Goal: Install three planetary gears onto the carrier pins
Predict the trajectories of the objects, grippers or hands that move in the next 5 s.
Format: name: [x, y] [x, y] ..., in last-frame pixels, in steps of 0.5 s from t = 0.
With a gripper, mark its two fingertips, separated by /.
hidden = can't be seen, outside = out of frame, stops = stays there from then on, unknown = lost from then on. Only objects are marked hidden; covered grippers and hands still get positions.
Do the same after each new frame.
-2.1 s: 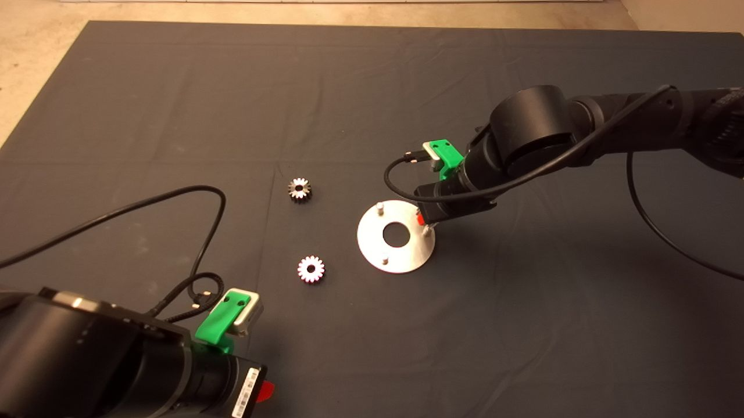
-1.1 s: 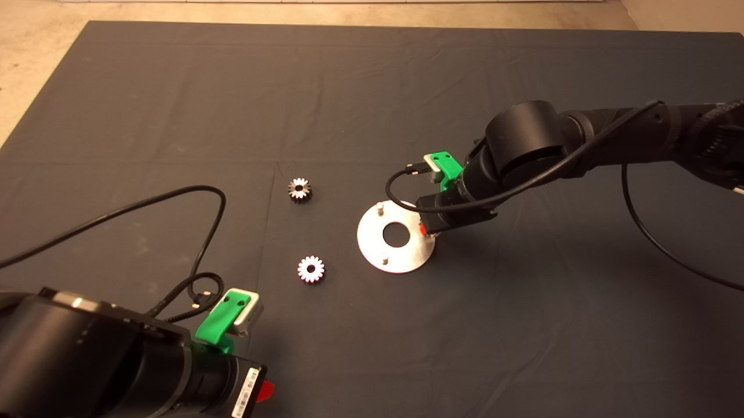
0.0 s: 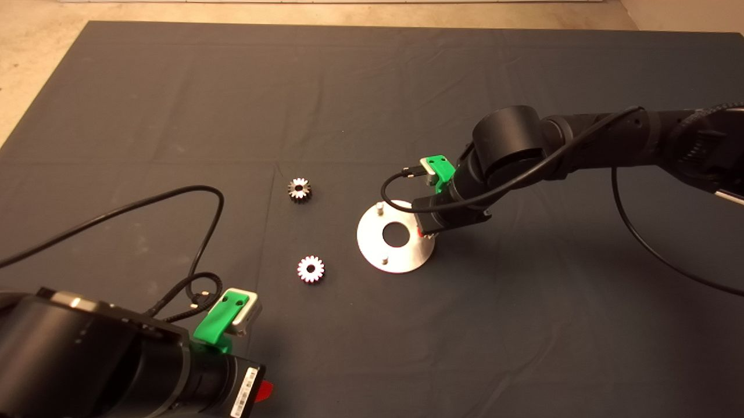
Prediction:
robot's left gripper: [230, 381]/[264, 390] [230, 381]/[264, 390] [231, 381]/[264, 390] [231, 381]/[264, 390] [231, 381]/[264, 390] [231, 381]/[264, 390] [231, 381]/[264, 390] [231, 381]/[264, 390] [231, 381]/[264, 390] [231, 360]/[263, 372] [227, 320]/[256, 335]
robot's right gripper: [423, 233]/[439, 230] [423, 233]/[439, 230] [418, 236]/[434, 233] [414, 235]/[430, 232] [417, 236]/[433, 232] [417, 236]/[435, 231] [415, 236]/[440, 230] [424, 226]/[452, 219] [478, 238]/[510, 230] [528, 263]/[561, 255] [575, 285]/[611, 278]

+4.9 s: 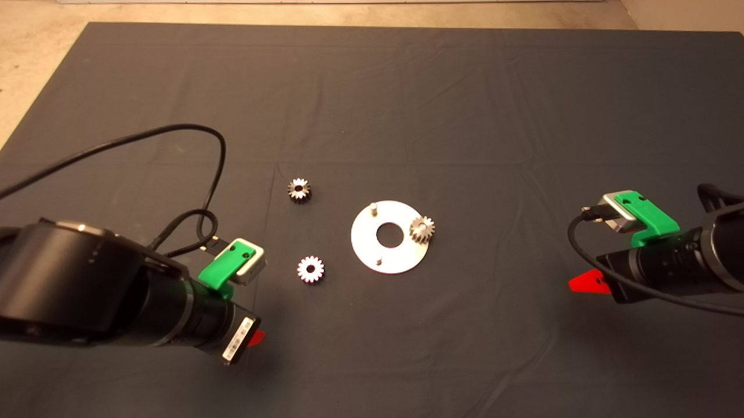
robot's left gripper: [227, 323]/[256, 338] [232, 301]/[258, 317] [263, 291]/[288, 308] [271, 288]/[296, 305] [280, 284]/[303, 300] [289, 272]/[311, 288] [299, 271]/[320, 287] [299, 269]/[319, 282] [303, 265]/[319, 276] [305, 266]/[319, 276] [311, 277]/[322, 286]
robot's right gripper: [575, 283]/[611, 276] [575, 287]/[612, 281] [575, 292]/[611, 286] [574, 294]/[611, 287] [574, 294]/[611, 287] [573, 298]/[610, 291] stops

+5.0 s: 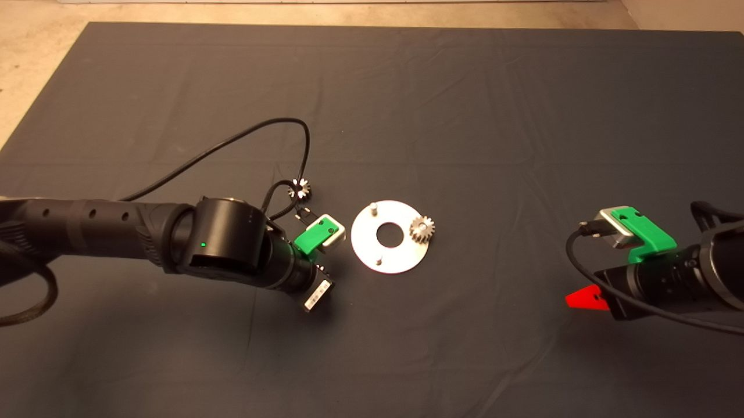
small silver gear: [316, 278] [322, 259] hidden hidden hidden hidden hidden hidden hidden hidden hidden
robot's left gripper: [311, 277]/[322, 286] [312, 260]/[322, 269] [353, 266]/[362, 277] [361, 256]/[370, 266] [375, 255]/[383, 265] [377, 256]/[386, 266] [378, 263]/[387, 273] [379, 262]/[387, 272] [384, 254]/[392, 264] [382, 249]/[390, 259] [379, 245]/[387, 255]

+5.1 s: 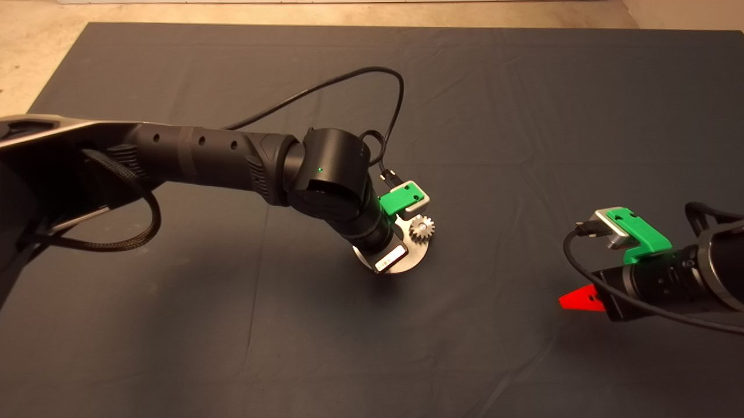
robot's left gripper: [378, 244]/[386, 254] [377, 252]/[385, 262] [373, 252]/[381, 261] [373, 252]/[381, 261] [374, 252]/[382, 262] [374, 255]/[383, 265] [373, 253]/[385, 268] [373, 252]/[389, 271] [341, 240]/[358, 264] [293, 225]/[306, 250] [275, 192]/[287, 214]

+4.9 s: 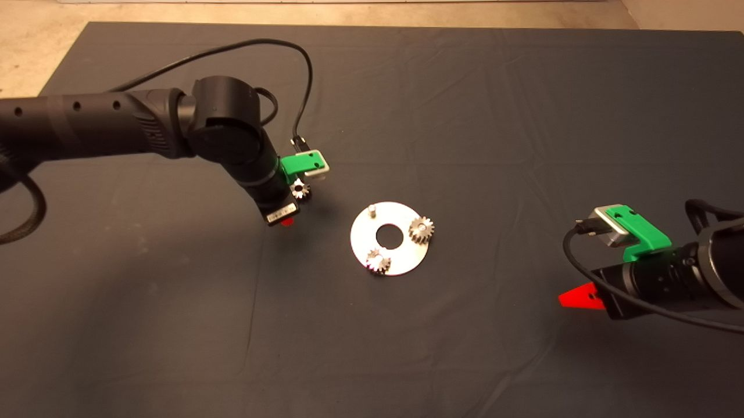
robot's left gripper: [278, 199]/[290, 221] [288, 184]/[298, 205] [300, 176]/[310, 197] [296, 177]/[306, 197] [297, 178]/[307, 198] [297, 177]/[307, 197] [295, 177]/[305, 197] [294, 183]/[304, 202] stops

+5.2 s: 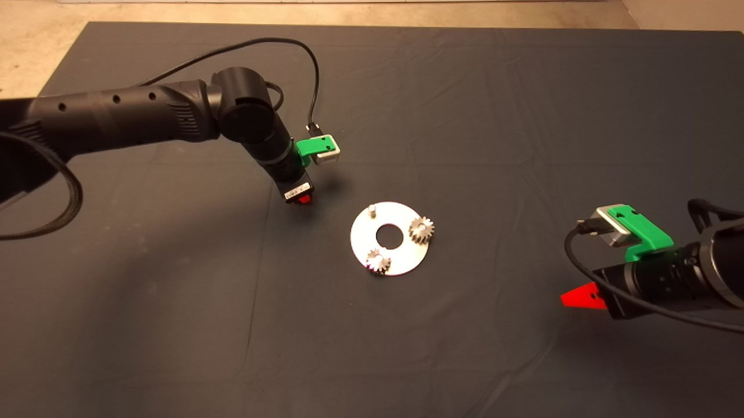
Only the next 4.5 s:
robot's left gripper: [299, 186]/[306, 198] [299, 186]/[305, 197] [305, 197]/[309, 206] [321, 198]/[325, 209] [342, 205]/[346, 216] [361, 192]/[365, 203] [371, 188]/[376, 199] [375, 210]/[379, 220] [378, 203]/[382, 213] [378, 196]/[382, 206]

